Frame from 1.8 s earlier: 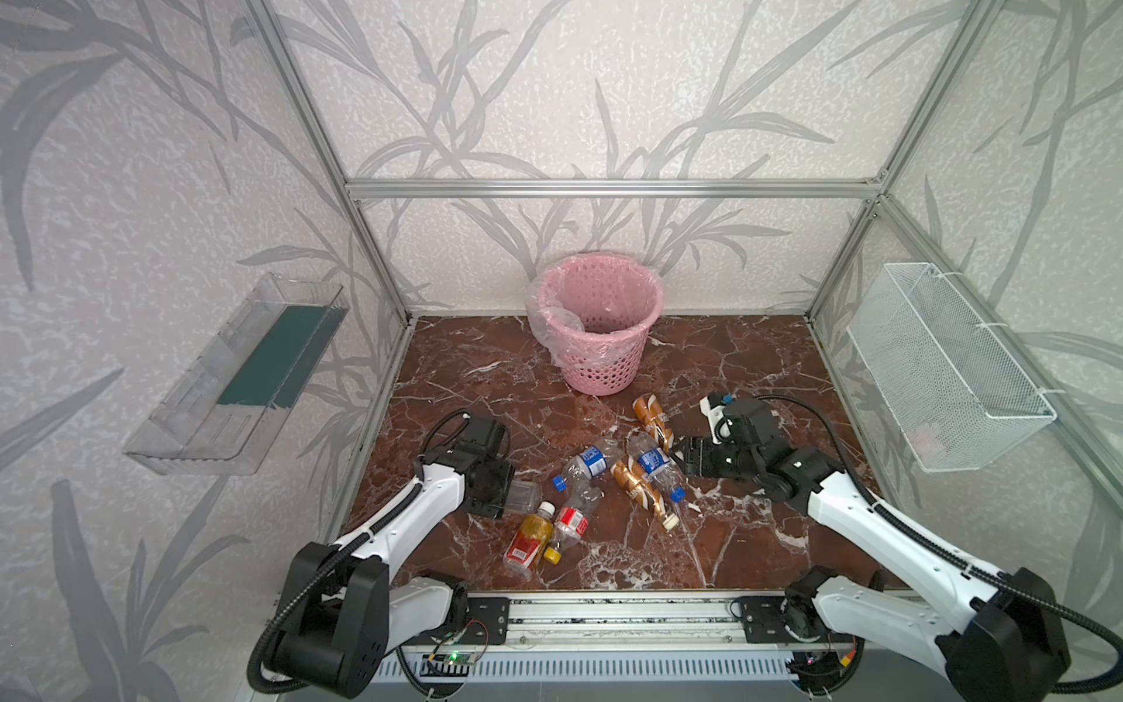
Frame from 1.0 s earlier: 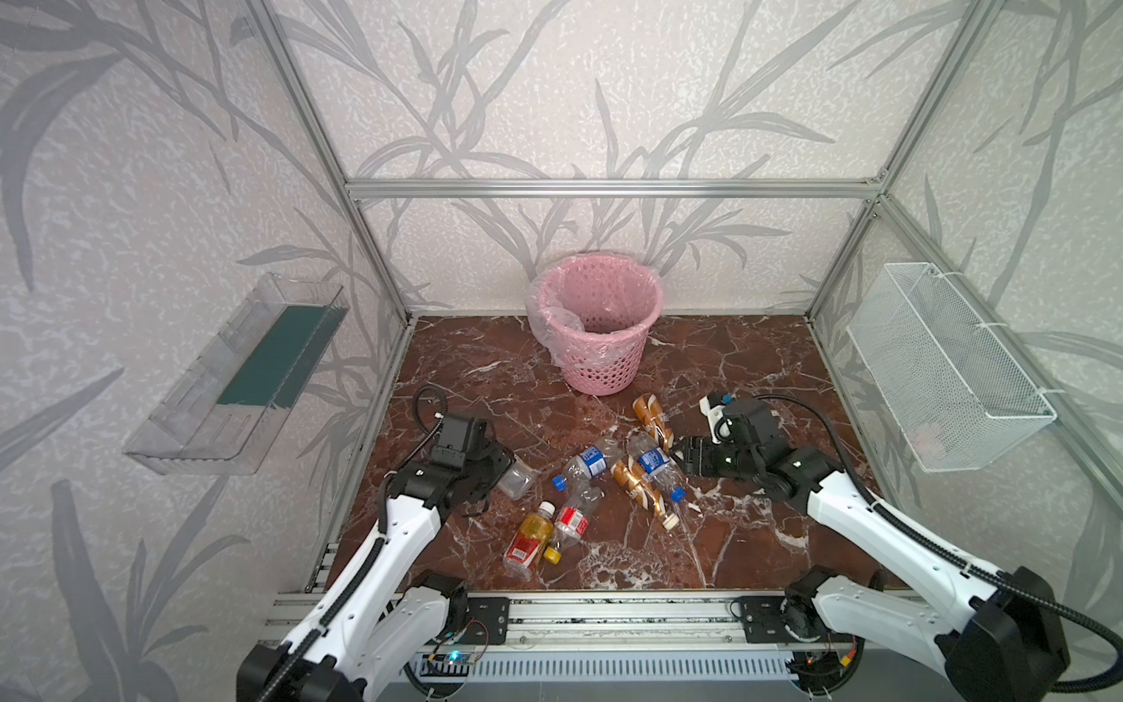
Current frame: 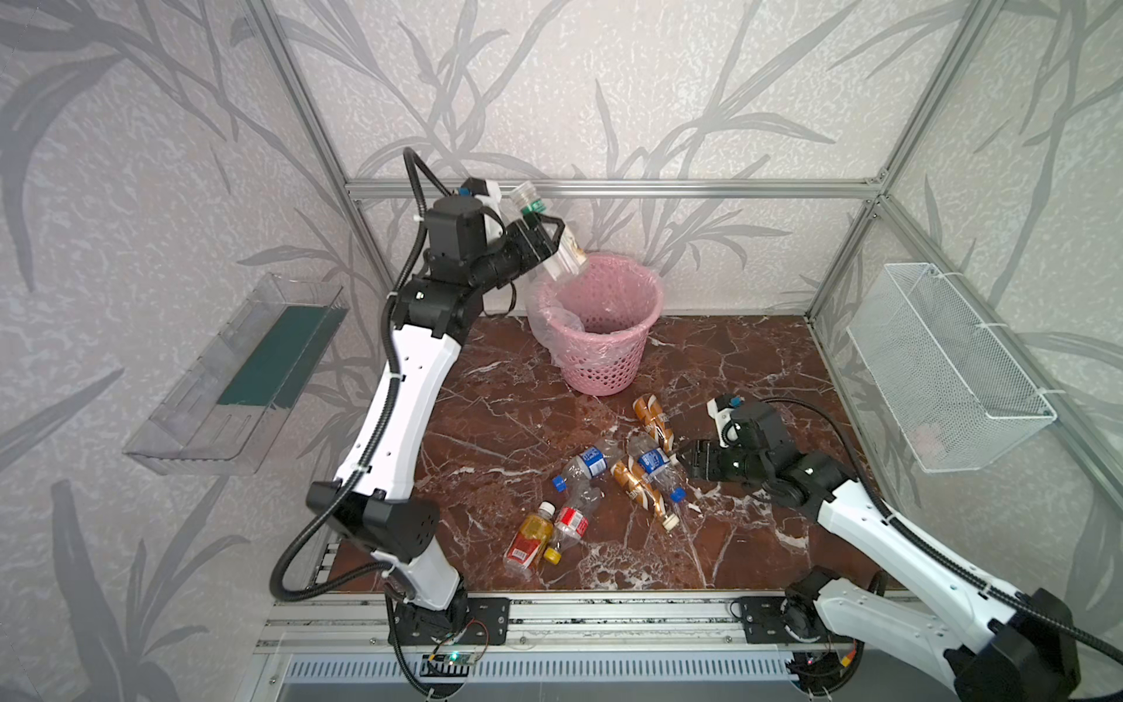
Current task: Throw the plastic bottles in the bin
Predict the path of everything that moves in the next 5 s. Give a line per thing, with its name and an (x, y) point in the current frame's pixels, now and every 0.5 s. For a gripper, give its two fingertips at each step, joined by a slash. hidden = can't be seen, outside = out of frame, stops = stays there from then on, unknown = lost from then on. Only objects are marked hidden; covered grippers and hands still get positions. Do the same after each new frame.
clear bottle with green band: (551, 233) (585, 294) (598, 318) stops
brown coffee bottle: (658, 426) (658, 426) (658, 426) (658, 426) (658, 426) (658, 426) (658, 426) (672, 426) (699, 445) (718, 477) (710, 441)
robot's left gripper: (536, 246)/(563, 228) (516, 345)/(552, 326) (499, 421)/(533, 402) (498, 438)/(531, 419) (497, 444)/(530, 424) stops
robot's right gripper: (677, 454)/(704, 456) (681, 455)/(708, 456) (678, 458)/(706, 459) (672, 459)/(700, 459) (659, 438)/(690, 436) (649, 425)/(679, 423) (642, 421)/(671, 419) (657, 420)/(680, 420) (687, 436)/(709, 437) (705, 470)/(727, 471) (698, 456)/(720, 458)

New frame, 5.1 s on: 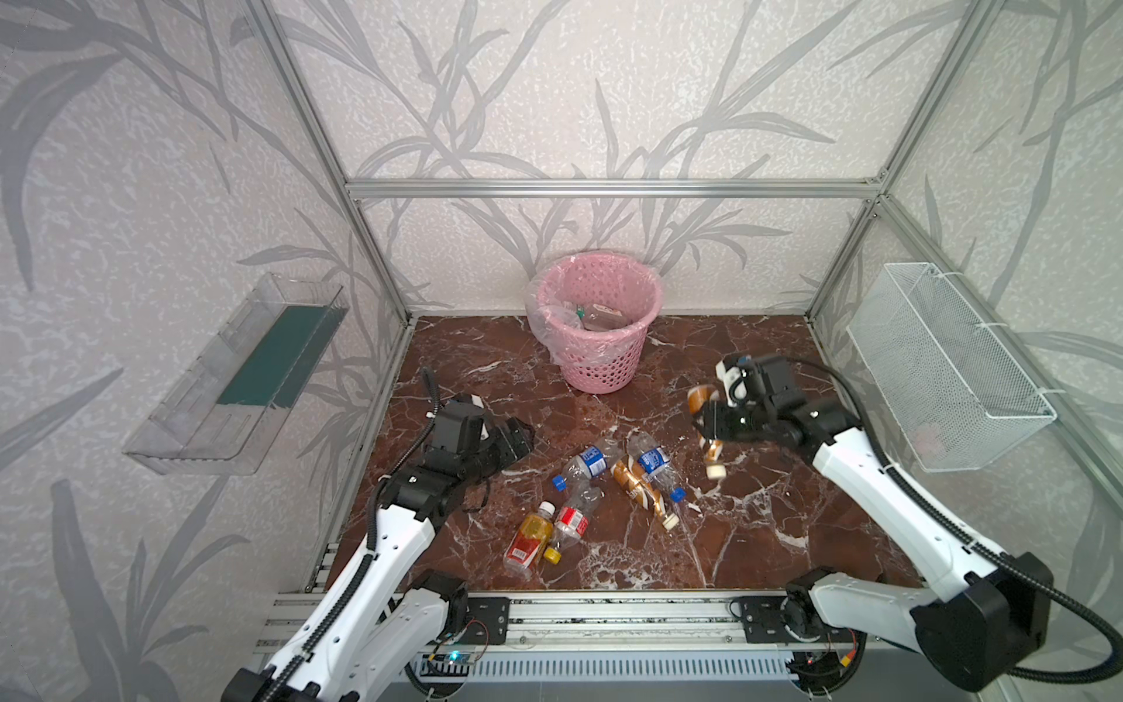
brown coffee bottle: (707, 430) (639, 276) (608, 311) (602, 318) stops
robot's left gripper: (501, 451)/(533, 430) (505, 420)/(537, 399) (498, 452)/(530, 431) (501, 485)/(533, 465) (509, 514)/(543, 497) (513, 525)/(549, 511) (513, 540)/(550, 528) (510, 550)/(544, 539) stops
robot's right gripper: (692, 421)/(714, 423) (630, 266)/(667, 277) (692, 405)/(727, 411) (683, 437)/(715, 444) (680, 441)/(710, 447) stops

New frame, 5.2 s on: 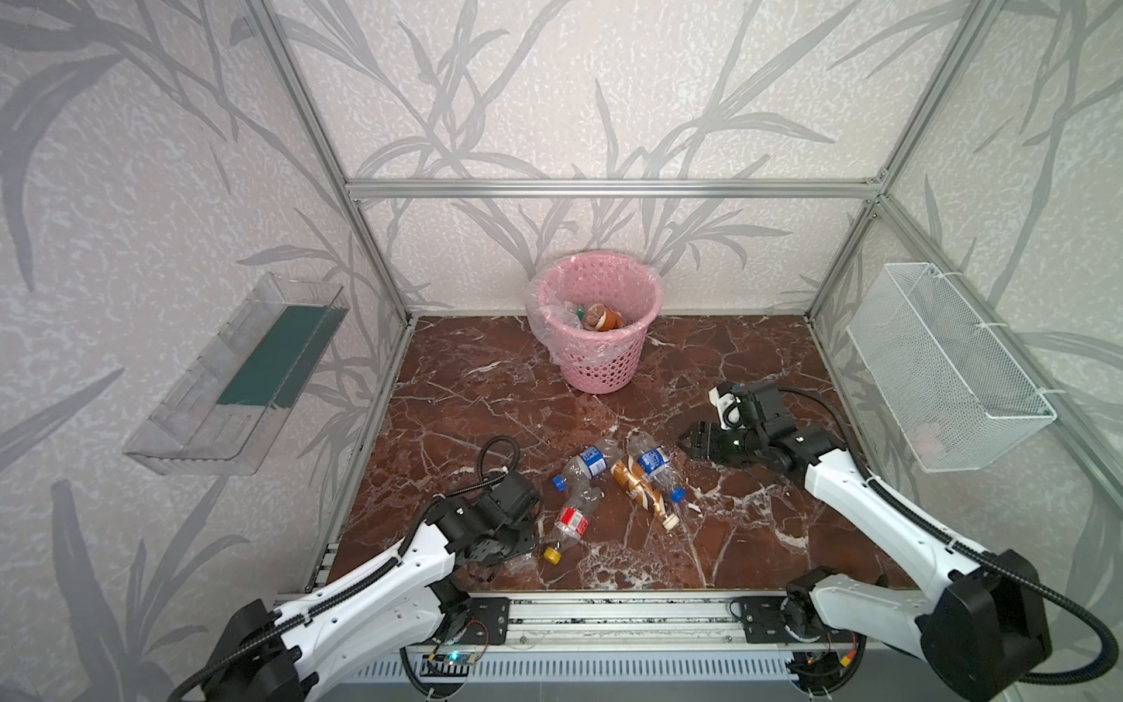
yellow drink bottle with red label: (521, 541) (528, 512) (592, 266) (609, 305) (611, 321) stops
clear bottle with blue label: (654, 465) (654, 465) (654, 465) (654, 465) (654, 465) (654, 465) (654, 465) (655, 465) (657, 465) (671, 469) (685, 404)
robot's left gripper: (510, 545)/(534, 536) (519, 513)/(541, 504) (554, 260)/(596, 242) (498, 398)/(544, 382) (503, 441)/(543, 424) (508, 458)/(545, 440) stops
robot's right gripper: (676, 443)/(704, 449) (677, 443)/(704, 449) (682, 437)/(710, 443) (683, 444)/(711, 450) (680, 451)/(708, 457) (663, 467)/(692, 469) (651, 474)/(683, 472) (645, 463)/(675, 460) (646, 464)/(671, 462) (666, 469)/(688, 468) (680, 444)/(701, 445)

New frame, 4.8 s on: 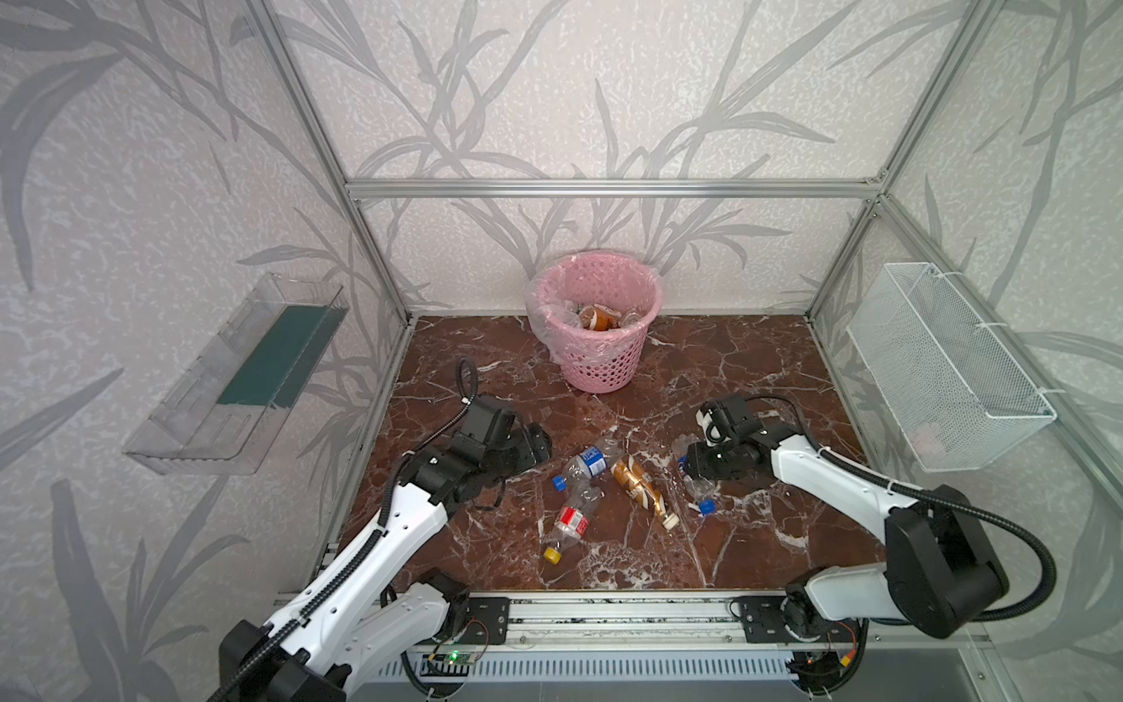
clear bottle with blue label: (695, 474) (664, 279) (627, 301) (607, 312) stops
brown coffee bottle: (644, 493) (644, 493) (644, 493) (644, 493) (644, 493) (644, 493) (644, 493) (644, 493) (645, 492) (652, 490) (677, 497)
robot's right gripper: (684, 468)/(705, 469) (650, 258)/(681, 264) (681, 404)/(717, 410) (673, 459)/(705, 460) (651, 474)/(682, 471) (640, 485)/(670, 480) (634, 491)/(665, 485) (629, 498)/(661, 489) (628, 492)/(656, 483) (638, 485)/(660, 479) (664, 493)/(685, 490)

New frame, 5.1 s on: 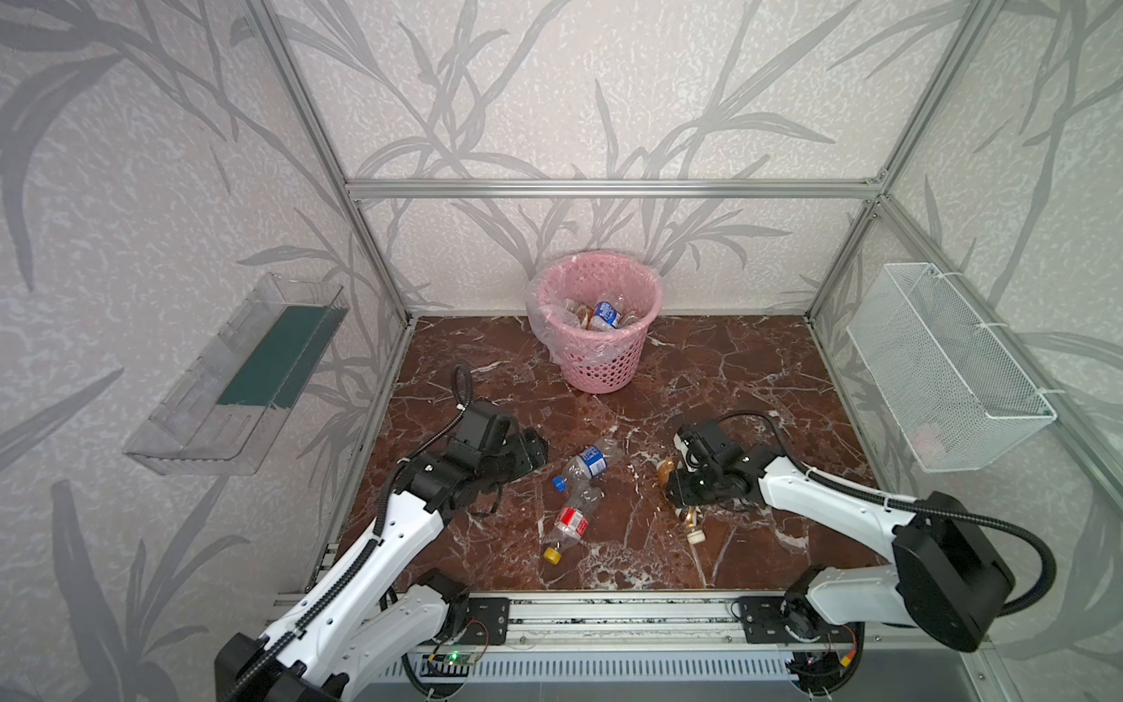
brown coffee bottle: (681, 498) (686, 498) (661, 364) (609, 301) (618, 307) stops
robot's right gripper: (667, 494)/(688, 492) (676, 499)/(698, 499) (661, 410)/(683, 411) (639, 293)/(688, 295) (639, 340)/(688, 330) (701, 447)/(742, 445) (652, 482)/(683, 486) (605, 512)/(636, 516) (586, 515)/(621, 524) (573, 516)/(607, 525) (562, 515)/(597, 525)

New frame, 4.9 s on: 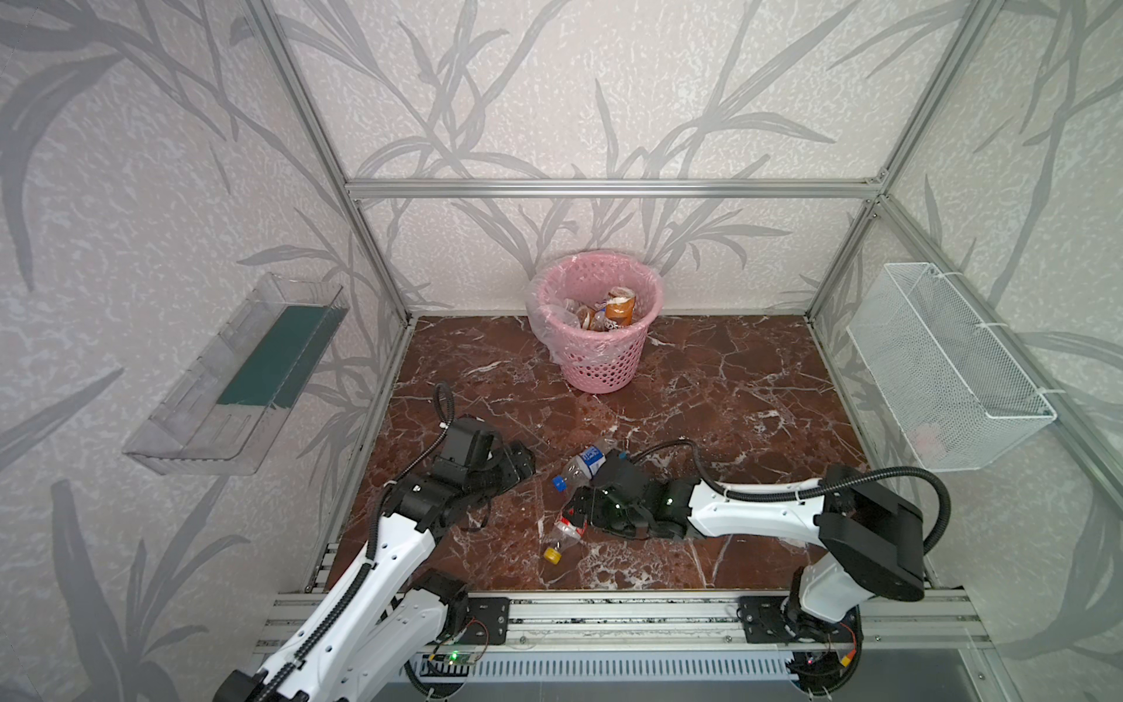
clear red-label bottle with yellow cap: (572, 521) (579, 524) (598, 528) (636, 526) (669, 525) (676, 523) (676, 521) (677, 520) (675, 514) (666, 458) (605, 331)
robot's right gripper: (563, 514)/(597, 524) (555, 511)/(589, 521) (575, 520)/(604, 526) (626, 518)/(650, 521) (655, 521)/(683, 520) (654, 527)/(690, 523) (661, 522)/(692, 521) (662, 521)/(685, 521) (664, 515)/(685, 516) (661, 476)/(680, 479) (632, 241)/(660, 258)

